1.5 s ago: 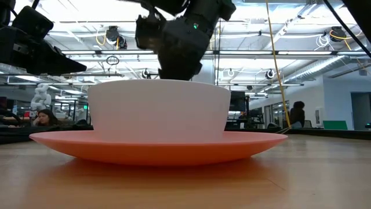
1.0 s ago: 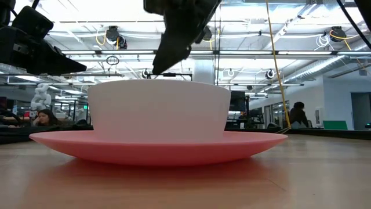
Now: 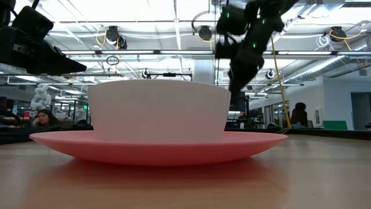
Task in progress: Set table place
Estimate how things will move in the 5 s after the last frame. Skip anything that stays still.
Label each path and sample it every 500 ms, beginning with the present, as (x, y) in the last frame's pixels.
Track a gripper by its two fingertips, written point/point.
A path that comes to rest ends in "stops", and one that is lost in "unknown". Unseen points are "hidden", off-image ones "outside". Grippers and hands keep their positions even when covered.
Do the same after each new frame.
fork with pink handle: hidden hidden hidden hidden hidden (253, 122) (259, 107) (275, 99) (293, 93) (288, 85) (307, 83)
robot's right gripper: (229, 100)/(228, 101) (237, 116)/(236, 117) (244, 135)/(243, 136) (247, 143)/(245, 143) (247, 144)/(246, 144) (244, 131)/(243, 131) (252, 112)/(252, 112) (272, 105)/(271, 105) (295, 99)/(295, 100) (286, 91)/(287, 93) (296, 89)/(298, 91)

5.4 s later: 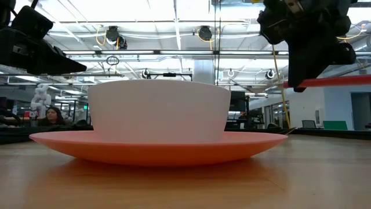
fork with pink handle: (307, 83) (307, 106) (315, 105) (323, 103) (329, 105) (328, 117) (326, 130) (327, 137) (328, 142) stops
robot's right gripper: (293, 88)/(296, 90) (291, 112)/(294, 114) (292, 113)/(296, 114) (292, 109)/(297, 111) (316, 111)/(321, 113) (317, 134)/(323, 136) (306, 135)/(312, 137) (312, 137)/(318, 139) (315, 156)/(321, 158) (317, 161)/(323, 163) (313, 160)/(320, 163)

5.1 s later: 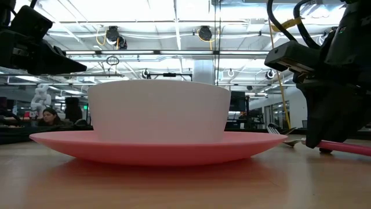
fork with pink handle: (328, 145) (328, 145) (326, 145) (324, 144) (323, 144) (319, 147) (308, 150) (304, 151) stops
robot's right gripper: (313, 160)/(320, 163) (315, 162)/(321, 164) (312, 162)/(320, 165) (311, 162)/(319, 165) (310, 161)/(319, 165) (308, 160)/(321, 165) (291, 153)/(305, 160) (290, 152)/(303, 159) (288, 150)/(307, 160) (296, 135)/(316, 146) (283, 92)/(295, 104)

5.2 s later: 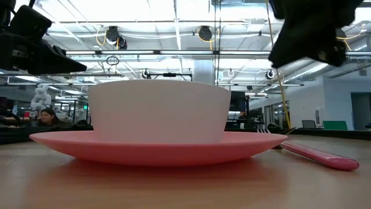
robot's left gripper: (87, 71)/(86, 71) (92, 42)/(91, 42) (91, 18)/(90, 18) (90, 17)/(90, 16) (86, 26)/(86, 25) (87, 30)/(86, 29) (88, 32)/(87, 31) (87, 31)/(86, 30) (87, 31)/(86, 30) (87, 32)/(86, 32) (89, 48)/(88, 48)
robot's right gripper: (271, 65)/(274, 71) (264, 22)/(264, 22) (286, 36)/(286, 36) (288, 49)/(288, 49) (290, 52)/(290, 52) (291, 63)/(291, 63) (290, 59)/(290, 59) (290, 58)/(290, 58) (288, 64)/(288, 64) (275, 78)/(275, 78) (272, 73)/(272, 73)

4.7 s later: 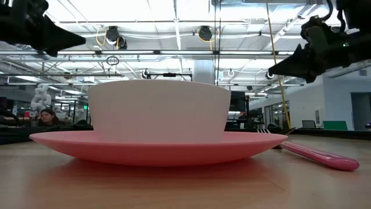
metal spoon: hidden hidden hidden hidden hidden hidden hidden hidden hidden (242, 125) (198, 77)
robot's left gripper: (87, 43)/(87, 42) (90, 52)/(90, 52) (92, 52)/(92, 52) stops
robot's right gripper: (272, 74)/(272, 74) (272, 75)/(272, 75) (261, 83)/(262, 85) (249, 103)/(253, 105) (253, 124)/(257, 125) (258, 128)/(263, 128) (258, 128)/(261, 128) (256, 141)/(260, 140) (259, 141)/(260, 141) (242, 132)/(243, 132) (202, 84)/(202, 84)

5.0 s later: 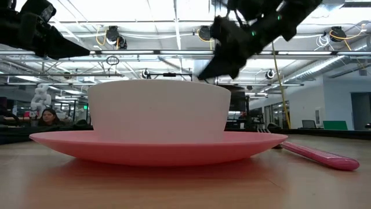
metal spoon: (198, 77) (167, 64) (152, 48) (147, 52) (144, 73) (146, 89) (151, 95) (154, 97) (152, 98) (153, 99) (155, 103)
white bowl: (159, 114) (159, 114) (159, 114) (159, 114) (159, 114) (159, 114) (160, 114) (165, 114) (171, 114) (174, 114) (178, 115)
robot's right gripper: (202, 84)/(202, 84) (167, 76)/(167, 76) (150, 52)/(150, 52) (140, 64)/(141, 64) (138, 73)/(138, 73) (139, 91)/(140, 91) (146, 98)/(146, 98) (150, 104)/(150, 104) (152, 106)/(152, 107) (153, 107)/(153, 107) (154, 110)/(154, 110)

